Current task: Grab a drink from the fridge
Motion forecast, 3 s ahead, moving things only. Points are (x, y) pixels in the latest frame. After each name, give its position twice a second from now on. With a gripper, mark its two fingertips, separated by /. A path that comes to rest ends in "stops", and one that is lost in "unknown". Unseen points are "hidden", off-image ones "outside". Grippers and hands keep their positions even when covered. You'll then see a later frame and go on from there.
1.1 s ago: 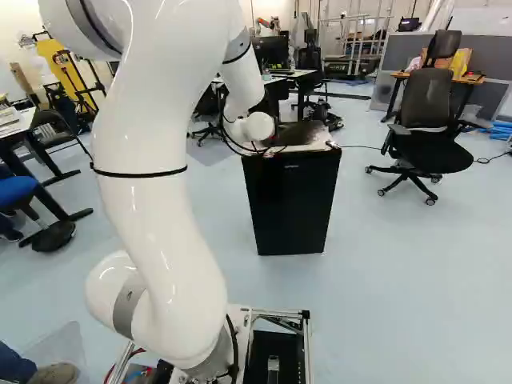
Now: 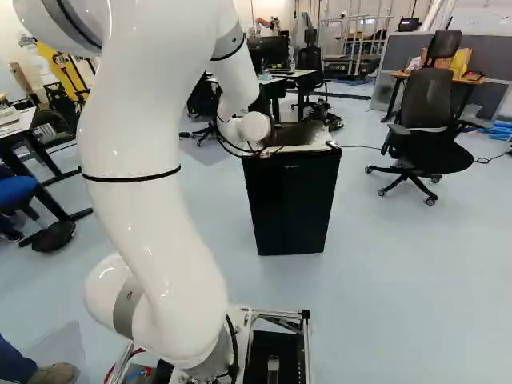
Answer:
robot gripper: (277, 126)/(256, 126) (270, 137)/(247, 135) (262, 148)/(239, 145) (255, 159)/(230, 155) (253, 166)/(228, 162) (251, 173)/(226, 169) (250, 178)/(225, 173)

